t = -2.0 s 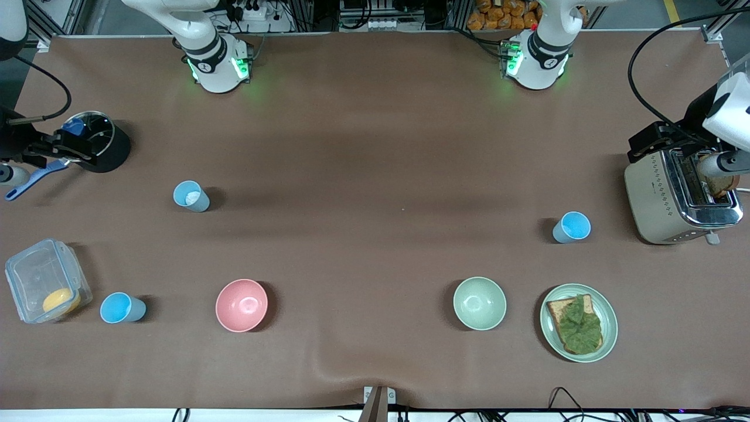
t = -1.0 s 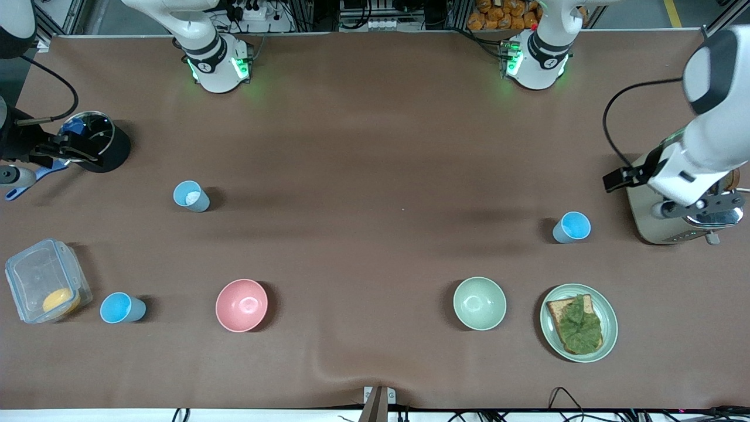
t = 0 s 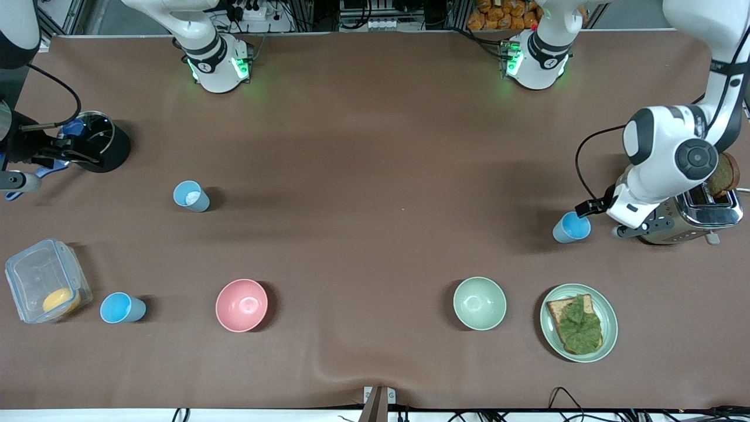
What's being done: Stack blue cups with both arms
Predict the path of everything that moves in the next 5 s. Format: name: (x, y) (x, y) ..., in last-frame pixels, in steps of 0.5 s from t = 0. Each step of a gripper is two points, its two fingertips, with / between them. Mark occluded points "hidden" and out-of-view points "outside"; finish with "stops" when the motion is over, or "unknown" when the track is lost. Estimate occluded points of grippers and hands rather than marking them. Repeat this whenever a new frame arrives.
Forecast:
bright blue cup: (572, 227) (572, 227) (572, 227) (572, 227) (573, 229) (574, 232) (574, 241) (569, 249) (557, 243) (547, 238) (547, 240)
robot's left gripper: (581, 216)/(613, 210) (579, 223)/(610, 216) (576, 225)/(606, 219) (576, 226)/(605, 220) (578, 226)/(599, 222) (587, 230)/(588, 230) (588, 241)/(589, 241) (585, 248)/(586, 248) (569, 236)/(570, 236) stops
robot's right gripper: (55, 164)/(101, 163) (26, 160)/(72, 162) (17, 158)/(64, 158) (61, 191)/(104, 188) (103, 214)/(140, 210) (127, 216)/(161, 212) (139, 208)/(170, 201) (145, 199)/(174, 193) (149, 198)/(176, 192) (160, 195)/(178, 191) (171, 193)/(181, 191)

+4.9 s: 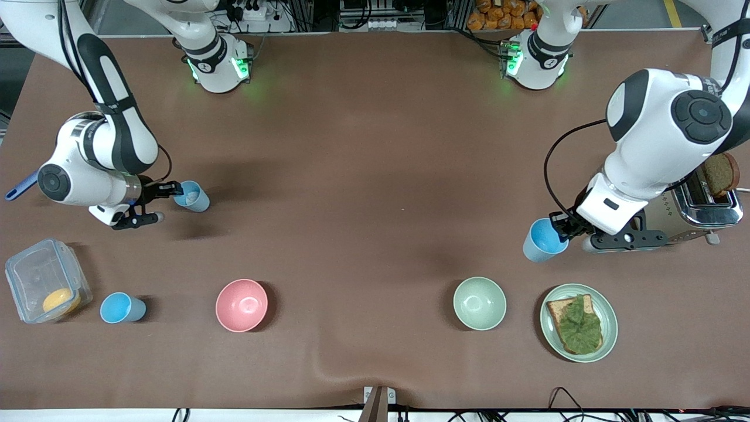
pale blue cup: (191, 196) (196, 193) (214, 202) (278, 208) (328, 210) (352, 210) stops
bright blue cup: (545, 239) (555, 241) (541, 235) (517, 230) (492, 225) (470, 219) (455, 216) (409, 202) (359, 207) stops
robot's left gripper: (562, 239)/(563, 239) (575, 240)/(577, 240) (558, 233)/(560, 233) (535, 227)/(536, 227) (507, 220)/(508, 220) (486, 214)/(487, 214) (467, 210)/(468, 210) (421, 197)/(422, 196) (372, 201)/(373, 200) (369, 199)/(370, 199) (364, 206)/(377, 201)
robot's right gripper: (167, 194)/(181, 191) (181, 192)/(181, 192) (202, 201)/(203, 201) (272, 205)/(273, 205) (324, 206)/(325, 206) (342, 204)/(343, 204) (344, 204)/(354, 207) (296, 213)/(327, 223) (163, 207)/(195, 217) (72, 185)/(109, 193) (39, 161)/(79, 172)

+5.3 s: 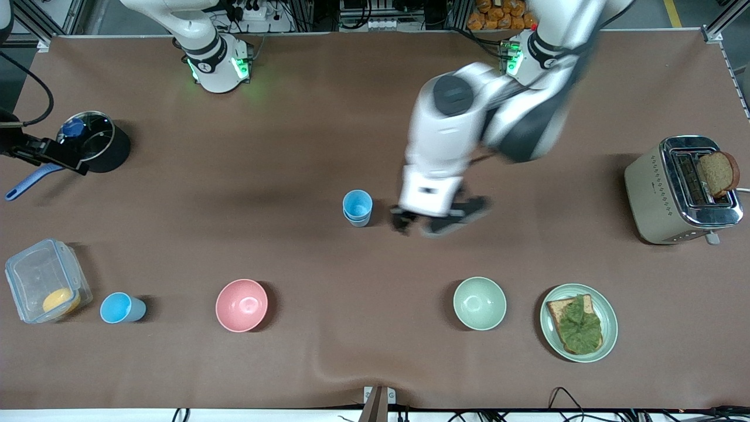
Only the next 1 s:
robot's left gripper: (403, 231)/(431, 218) (578, 238)/(623, 224) (614, 207)/(663, 199)

